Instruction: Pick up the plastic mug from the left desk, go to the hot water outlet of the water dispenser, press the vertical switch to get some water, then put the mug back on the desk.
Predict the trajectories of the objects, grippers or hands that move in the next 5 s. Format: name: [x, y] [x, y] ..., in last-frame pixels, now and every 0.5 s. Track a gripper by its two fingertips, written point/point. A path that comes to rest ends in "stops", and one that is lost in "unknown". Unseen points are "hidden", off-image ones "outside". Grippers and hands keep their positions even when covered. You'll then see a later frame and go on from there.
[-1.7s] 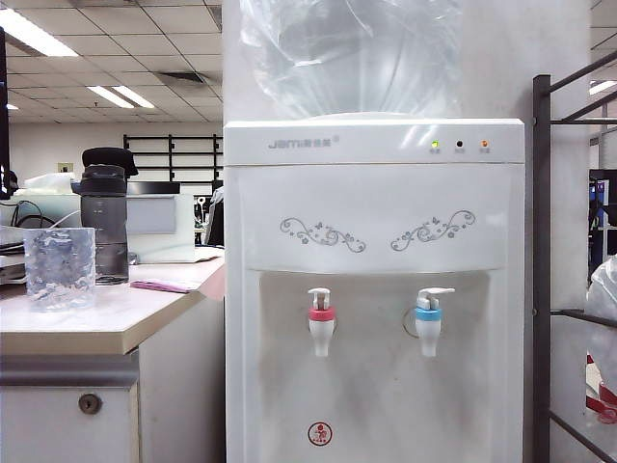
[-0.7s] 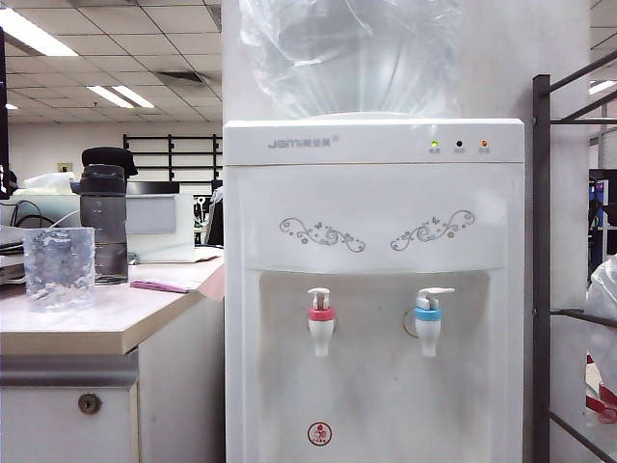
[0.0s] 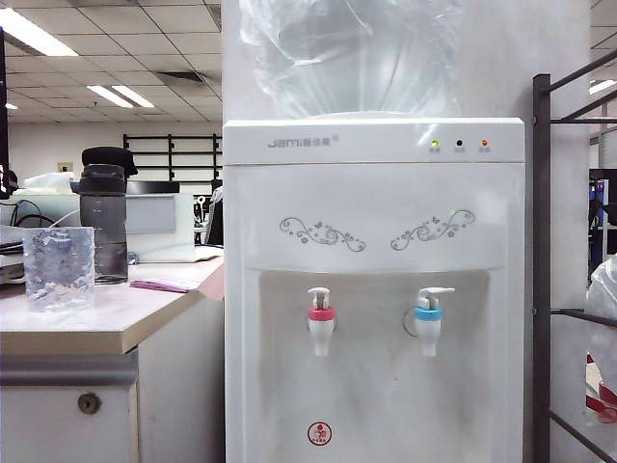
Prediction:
clear textured plastic mug: [60, 269] [60, 269] [60, 269] [78, 268] [95, 266] [94, 266] [104, 264] [112, 187] [227, 158] [258, 287] [280, 354]
robot's left gripper: outside outside outside/[11, 251] [15, 241]/[66, 250] [9, 252]/[64, 256] [50, 252]/[54, 252] [62, 252]/[80, 252] [69, 179]/[72, 177] [189, 128]/[194, 126] [194, 234]/[200, 233] [216, 297]/[223, 296]
robot's right gripper: outside outside outside outside [303, 6]/[362, 32] [308, 15]/[366, 33] [311, 29]/[369, 46] outside outside outside outside

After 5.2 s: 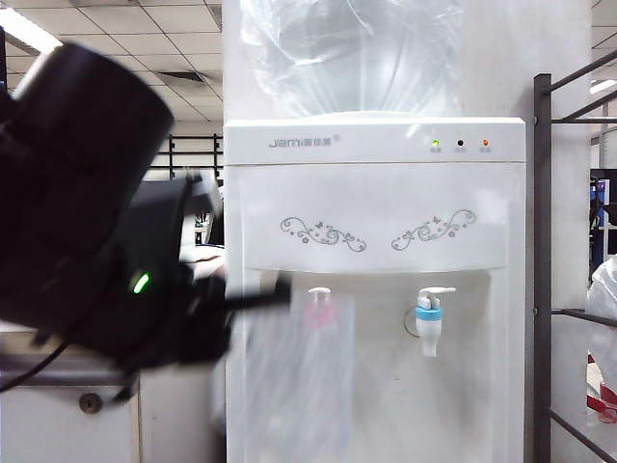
clear textured plastic mug: [294, 381] [299, 388] [318, 409] [321, 415] [313, 398] [323, 375] stops
robot's left gripper: [219, 348]/[226, 348] [232, 356]/[239, 355] [250, 372]/[256, 371] [246, 402]/[252, 403] [247, 356]/[252, 355] [258, 356]/[264, 355] stops
robot's right gripper: outside outside outside outside outside [427, 65]/[431, 65] [351, 197]/[354, 197] [321, 258]/[324, 258] [314, 269]/[318, 269] [314, 287]/[318, 286] [321, 297]/[324, 296]

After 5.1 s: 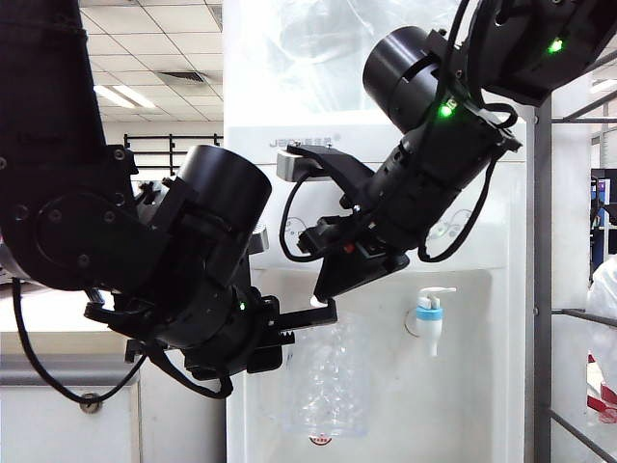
robot's right gripper: [321, 297]/[325, 296] [323, 303]/[325, 302] [322, 304]/[325, 303] [322, 304]/[325, 303] [323, 304]/[326, 303] [323, 304]/[326, 303] [323, 304]/[326, 303] [323, 304]/[326, 303] [325, 304]/[328, 303] [341, 188]/[344, 188] [401, 20]/[405, 22]

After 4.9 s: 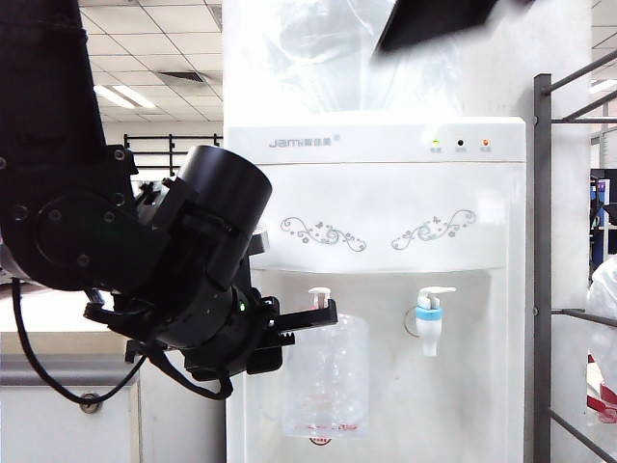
clear textured plastic mug: [323, 376] [323, 376] [325, 377] [328, 378] [326, 369] [317, 255] [308, 141] [212, 49] [77, 106] [86, 243] [105, 266]
robot's left gripper: [259, 357]/[265, 356] [259, 357]/[265, 356] [263, 358]/[269, 357] [264, 358]/[269, 357] [263, 361]/[269, 360] [267, 390]/[273, 389] [300, 189]/[306, 188] outside outside [48, 228]/[52, 228] [35, 255]/[74, 251]
robot's right gripper: [386, 44]/[390, 46] outside outside outside outside outside outside outside outside [379, 39]/[383, 40] [377, 47]/[380, 49]

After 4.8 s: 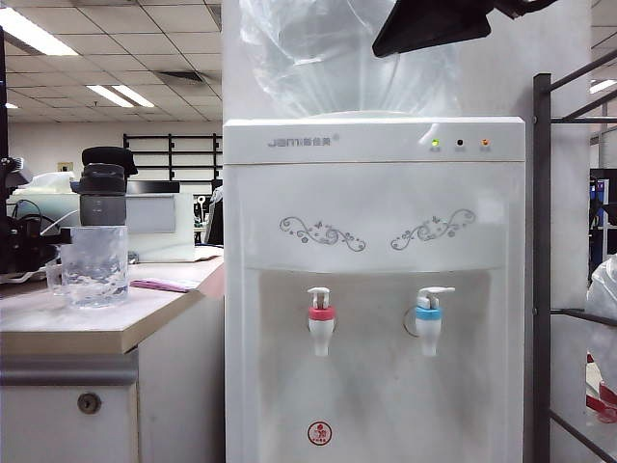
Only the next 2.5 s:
clear textured plastic mug: [91, 267] [123, 264] stops
robot's left gripper: [53, 254]/[56, 254] [10, 258]/[69, 246] [18, 56]/[22, 53] outside outside outside
robot's right gripper: [377, 47]/[380, 48] [374, 40]/[377, 42] outside [550, 37]/[553, 40] [591, 205]/[595, 207] outside

